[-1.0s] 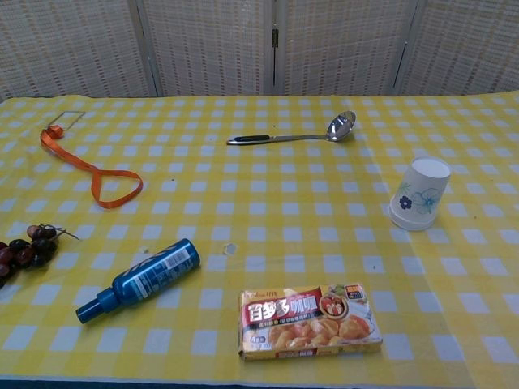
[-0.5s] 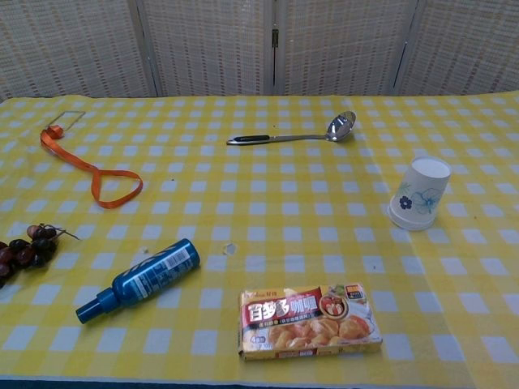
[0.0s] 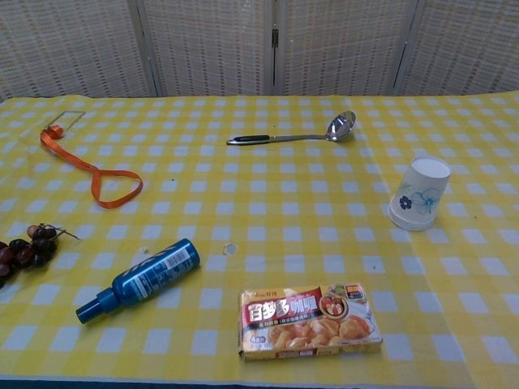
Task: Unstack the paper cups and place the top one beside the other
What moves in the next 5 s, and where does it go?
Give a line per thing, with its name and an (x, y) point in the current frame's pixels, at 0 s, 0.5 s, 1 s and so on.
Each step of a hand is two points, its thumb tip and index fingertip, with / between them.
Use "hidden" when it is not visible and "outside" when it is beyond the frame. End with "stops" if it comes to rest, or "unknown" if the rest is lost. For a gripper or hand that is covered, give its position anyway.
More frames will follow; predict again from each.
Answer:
white paper cup with blue flowers: (420, 191) (420, 191) (420, 191) (420, 191) (420, 191) (419, 188) (427, 152) (406, 130) (371, 192) (368, 197) (365, 200)
robot hand: outside (510, 161)/(461, 95) (476, 172)/(430, 113) (446, 184)/(406, 142) (441, 184)/(406, 156) (440, 180)/(410, 157) (452, 142)/(420, 119) (436, 118)/(400, 93) (392, 182)/(361, 160) (387, 188)/(359, 167) (404, 174)/(369, 134)

